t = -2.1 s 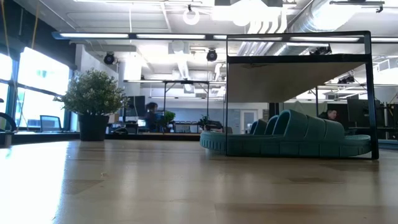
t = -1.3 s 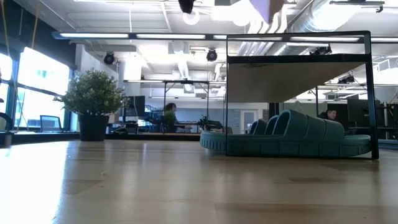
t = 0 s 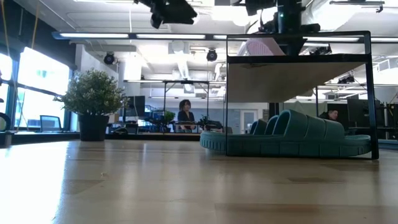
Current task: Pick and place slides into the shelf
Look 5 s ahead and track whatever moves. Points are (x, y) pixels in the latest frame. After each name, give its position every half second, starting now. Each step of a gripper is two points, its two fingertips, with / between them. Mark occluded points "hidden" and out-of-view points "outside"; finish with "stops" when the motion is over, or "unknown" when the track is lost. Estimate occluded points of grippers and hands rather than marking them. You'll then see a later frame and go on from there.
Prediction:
pink slide sandal: (272, 59) (264, 63) hidden hidden hidden hidden hidden hidden hidden (262, 80) (262, 80)
robot's left gripper: (195, 22)/(198, 17) (188, 33)/(191, 30) (189, 33)/(191, 29) (200, 49)/(201, 44) (211, 61)/(213, 58) (212, 68)/(214, 67) (215, 81)/(217, 80) (218, 78)/(221, 77) (215, 84)/(218, 82) (216, 82)/(219, 80) (210, 88)/(213, 87)
robot's right gripper: (290, 68)/(290, 68) (272, 68)/(274, 68) (270, 68)/(276, 67) (278, 47)/(283, 47) (302, 60)/(302, 60) (298, 73)/(299, 73) (299, 77)/(299, 77) (296, 76)/(296, 76) (294, 73)/(294, 73) (297, 74)/(297, 74) (304, 68)/(304, 68)

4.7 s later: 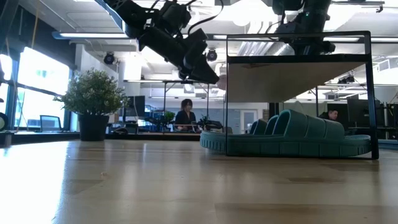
robot's left gripper: (216, 82)/(219, 80) (209, 86)/(212, 85) (203, 65)/(204, 64) (190, 60)/(190, 59) (182, 47)/(181, 46) (172, 44)/(170, 43) stops
robot's right gripper: (297, 74)/(297, 74) (317, 58)/(317, 58) outside outside outside outside outside outside outside outside outside

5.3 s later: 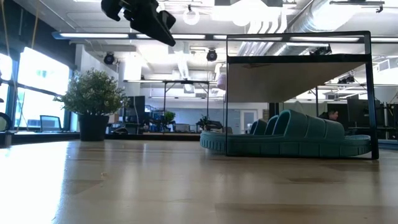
robot's left gripper: (174, 45)/(171, 45) (174, 45)/(172, 45) (173, 45)/(171, 45) (174, 48)/(171, 49) (172, 53)/(169, 53) (172, 53)/(170, 53) (172, 49)/(169, 48) (169, 33)/(165, 32) outside outside outside

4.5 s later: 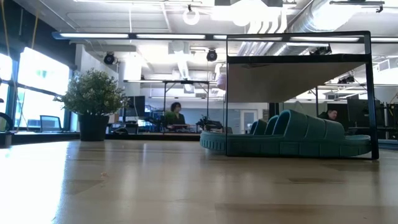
pink slide sandal: hidden hidden (305, 7) (318, 13) (311, 22) (300, 31) (294, 43) (287, 55) (285, 60) stops
robot's left gripper: outside outside outside outside outside outside outside outside outside (159, 5)/(156, 4) (206, 20)/(204, 19)
robot's right gripper: outside outside outside (334, 10)/(334, 10) (330, 34)/(330, 34) (319, 47)/(321, 47) (307, 47)/(317, 48) (291, 43)/(304, 47) (284, 20)/(295, 26) (300, 7)/(300, 7) (344, 52)/(344, 52)

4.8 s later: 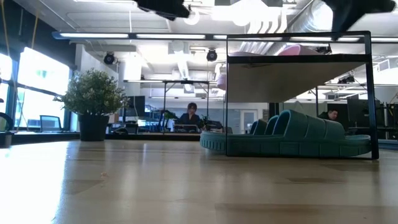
pink slide sandal: (285, 60) (285, 60) (285, 60) (284, 61) (279, 62) (274, 67) (272, 69) stops
robot's left gripper: (185, 17)/(183, 16) (218, 47)/(217, 46) (220, 56)/(220, 55) (220, 64)/(219, 64) (221, 70)/(220, 70) (217, 74)/(217, 74) (218, 74)/(218, 73) (212, 80)/(212, 80) (205, 67)/(205, 67) (191, 24)/(190, 23) (189, 9)/(188, 7)
robot's right gripper: (332, 39)/(332, 39) (345, 64)/(345, 64) (339, 70)/(339, 70) (328, 74)/(328, 74) (333, 72)/(333, 72) (334, 71)/(334, 71) (329, 73)/(329, 73) (328, 71)/(328, 71) (336, 68)/(336, 68) (350, 33)/(350, 33) outside

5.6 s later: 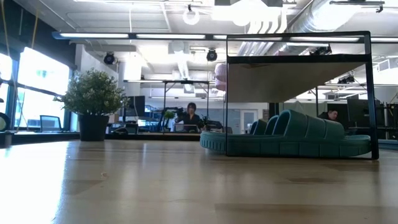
robot's left gripper: outside outside outside outside outside (109, 43)/(109, 41) (111, 59)/(111, 58) stops
robot's right gripper: outside outside outside outside outside outside (316, 30)/(316, 30) (315, 43)/(315, 43) (312, 54)/(312, 54) stops

